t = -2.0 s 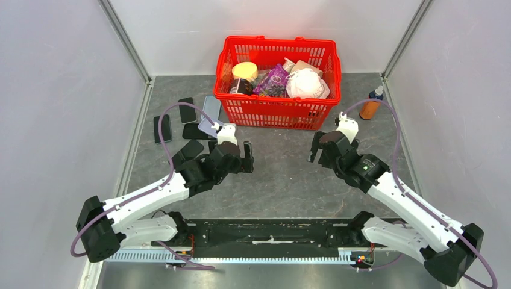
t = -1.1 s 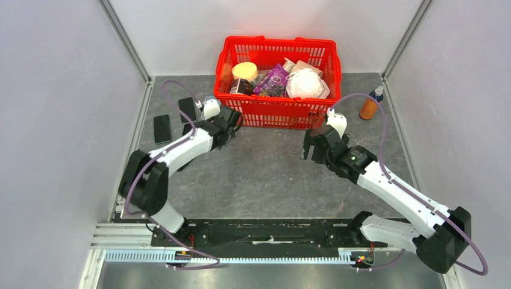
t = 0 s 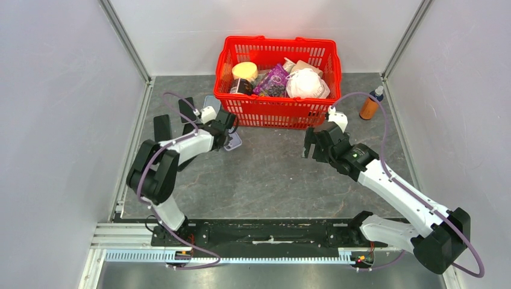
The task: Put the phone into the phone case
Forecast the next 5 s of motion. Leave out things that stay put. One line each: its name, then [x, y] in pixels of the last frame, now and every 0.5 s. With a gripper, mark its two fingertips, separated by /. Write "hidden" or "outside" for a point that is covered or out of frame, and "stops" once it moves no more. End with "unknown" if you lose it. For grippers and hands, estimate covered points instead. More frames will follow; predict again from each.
lavender phone case: [228, 137] [263, 173] stops
black smartphone: [186, 155] [186, 155] [186, 155] [186, 155] [186, 155] [194, 160] [213, 170] stops
robot's left gripper: [221, 141]/[221, 141] [253, 175]/[253, 175] [210, 154]/[225, 145] [168, 147]/[174, 138] [172, 150]/[175, 144] [183, 160]/[186, 154] [204, 168]/[209, 162] [200, 154]/[220, 149] [209, 152]/[228, 159] [211, 158]/[229, 166] [209, 164]/[227, 173]
robot's right gripper: [305, 149]/[328, 152] [303, 149]/[326, 152] [299, 153]/[322, 156] [296, 155]/[318, 157] [294, 156]/[316, 158] [294, 157]/[316, 158] [294, 158]/[315, 159] [293, 158]/[314, 159] [292, 161]/[313, 161] stops

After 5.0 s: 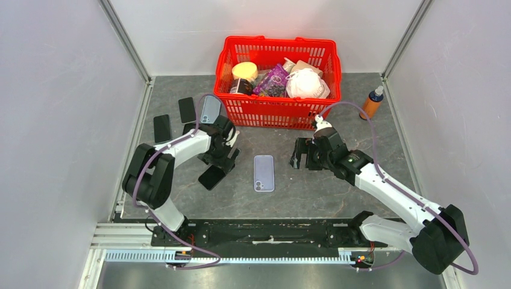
black smartphone: [216, 172] [216, 172] [220, 176] [230, 175] [235, 174] [236, 175] [244, 175] [268, 166] [267, 172] stops
robot's left gripper: [209, 164]/[227, 173] [212, 166]/[229, 175] [214, 171]/[231, 174] [222, 174]/[238, 170] [231, 175]/[245, 168] [231, 176]/[245, 169] [223, 170]/[239, 163] [227, 169]/[235, 166] [233, 171]/[239, 169] [242, 177]/[248, 175] [243, 178]/[249, 176]
robot's right gripper: [290, 162]/[310, 162] [291, 160]/[311, 160] [290, 161]/[310, 161] [267, 175]/[283, 175] [240, 186]/[253, 185] [239, 181]/[244, 181] [246, 179]/[246, 179] [271, 171]/[271, 171] [269, 177]/[269, 177] [266, 180]/[266, 180] [270, 177]/[270, 177]

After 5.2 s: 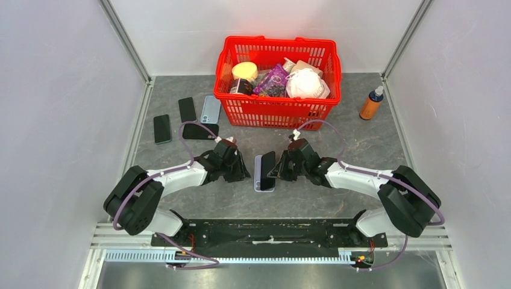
robot's left gripper: [244, 178]/[250, 176] [246, 176]/[252, 174] [249, 176]/[254, 175] [250, 176]/[255, 175] [251, 176]/[255, 175] [250, 177]/[258, 175] [253, 181]/[260, 179] [255, 180]/[261, 179] [255, 179]/[261, 178] [254, 176]/[260, 176] [247, 157]/[254, 155]
robot's right gripper: [270, 175]/[270, 175] [268, 177]/[268, 177] [263, 177]/[263, 177] [265, 179]/[269, 180] [269, 179]/[276, 180] [271, 185]/[277, 186] [272, 188]/[273, 188] [272, 189]/[272, 189] [264, 192]/[264, 192] [264, 190]/[265, 190] [280, 184]/[289, 185]

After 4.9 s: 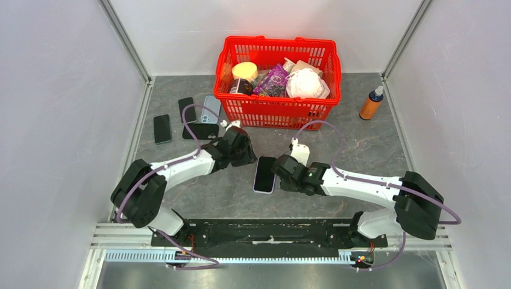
lavender phone case: [265, 175] [265, 176] [266, 180] [269, 184] [271, 184] [270, 186] [267, 189] [267, 189] [266, 190] [262, 194] [263, 194]
black smartphone: [265, 174] [265, 175] [266, 180] [269, 184] [271, 184] [270, 186] [267, 189] [267, 189] [266, 190] [262, 194] [263, 194]
robot's left gripper: [247, 160]/[255, 158] [254, 155]/[255, 155] [269, 163]/[269, 163] [272, 161]/[280, 161] [244, 175]/[253, 174] [242, 190]/[251, 189] [241, 197]/[250, 196] [243, 194]/[251, 194] [241, 197]/[250, 196] stops
robot's right gripper: [280, 183]/[289, 184] [271, 186]/[280, 187] [258, 197]/[268, 196] [274, 183]/[292, 184] [278, 172]/[297, 173] [268, 178]/[287, 176] [272, 194]/[290, 192] [278, 186]/[298, 185] [270, 188]/[289, 186] [268, 197]/[283, 196] [279, 196]/[287, 196]

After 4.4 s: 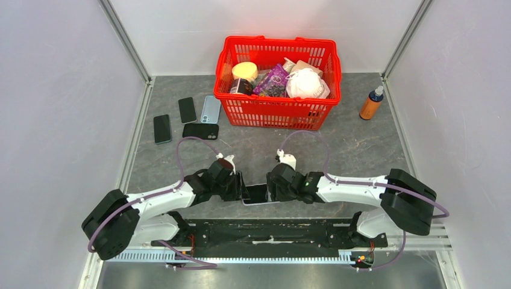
robot's left gripper: [242, 198]/[250, 197] [243, 197]/[249, 197] [243, 197]/[248, 197] [243, 197]/[248, 197] [243, 197]/[248, 197] [244, 196]/[249, 196] [244, 197]/[249, 196] [244, 196]/[249, 196] [248, 184]/[264, 190] [264, 180]/[274, 199] [269, 184]/[272, 204]
robot's right gripper: [267, 197]/[282, 195] [278, 196]/[288, 196] [283, 196]/[283, 196] [282, 196]/[283, 196] [281, 189]/[293, 189] [278, 190]/[286, 190] [281, 191]/[283, 191] [276, 187]/[288, 187] [286, 173]/[307, 177] [310, 161]/[330, 169] [316, 166]/[336, 174]

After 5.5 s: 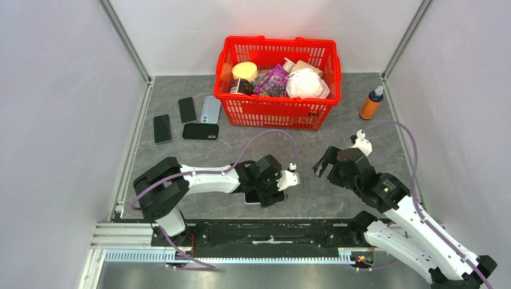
lavender phone case: [264, 193] [262, 181] [260, 166] [257, 158] stops
black smartphone: [264, 193] [262, 181] [260, 166] [257, 158] stops
black phone case: [200, 131] [200, 131] [200, 131] [200, 131] [200, 131] [200, 131] [200, 131] [200, 131] [204, 148] [265, 169] [286, 178]
robot's left gripper: [271, 182]/[275, 202] [273, 179]/[280, 194] [261, 162]/[277, 167] [250, 149]/[266, 148] [244, 148]/[264, 146] [200, 140]/[211, 132] [194, 139]/[199, 131] [198, 138]/[198, 138] [195, 151]/[195, 151] [256, 168]/[256, 168] [280, 176]/[280, 176]
robot's right gripper: [314, 167]/[335, 175] [314, 167]/[335, 175] [313, 168]/[334, 176] [312, 169]/[333, 176] [311, 170]/[331, 178] [305, 173]/[325, 180] [300, 174]/[319, 180] [297, 175]/[317, 180] [298, 175]/[318, 179] [305, 169]/[326, 174] [307, 170]/[328, 176]

